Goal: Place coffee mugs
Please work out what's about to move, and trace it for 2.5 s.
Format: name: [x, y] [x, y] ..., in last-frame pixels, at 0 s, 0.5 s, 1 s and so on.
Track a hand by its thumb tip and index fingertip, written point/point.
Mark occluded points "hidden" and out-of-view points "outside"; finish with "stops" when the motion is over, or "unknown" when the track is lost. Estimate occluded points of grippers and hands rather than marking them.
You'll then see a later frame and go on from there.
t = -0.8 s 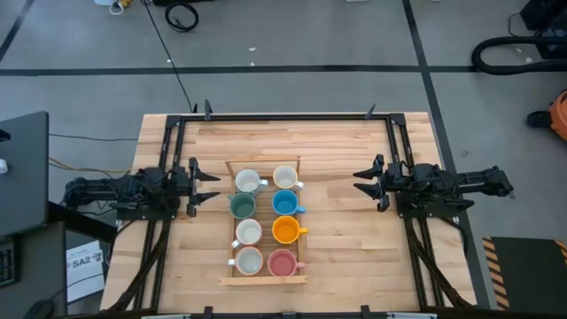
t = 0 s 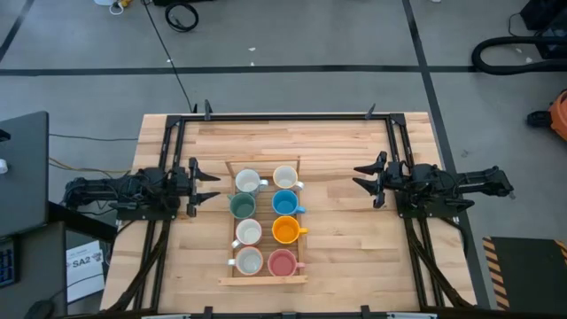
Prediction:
human hand: outside outside [42, 306]/[16, 304] [36, 309]/[20, 304] [28, 313]/[26, 305] [20, 317]/[31, 306]

